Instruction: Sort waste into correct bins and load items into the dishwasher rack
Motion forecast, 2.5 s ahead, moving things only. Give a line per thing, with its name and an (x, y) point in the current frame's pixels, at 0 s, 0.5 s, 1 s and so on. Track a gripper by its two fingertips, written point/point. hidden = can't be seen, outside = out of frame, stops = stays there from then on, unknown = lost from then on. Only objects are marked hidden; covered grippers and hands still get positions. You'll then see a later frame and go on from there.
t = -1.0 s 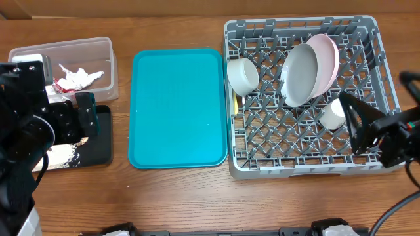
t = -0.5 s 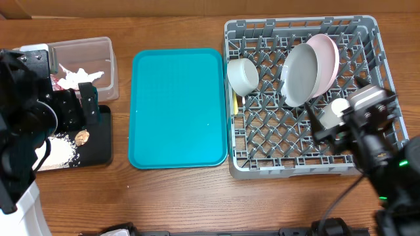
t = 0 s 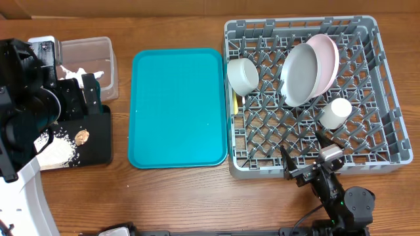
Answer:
robot's left gripper: (51, 94)/(98, 87) (51, 94)/(99, 87) (57, 92)/(105, 88) (70, 116)/(121, 119) (98, 141)/(137, 139) (105, 140)/(142, 138)

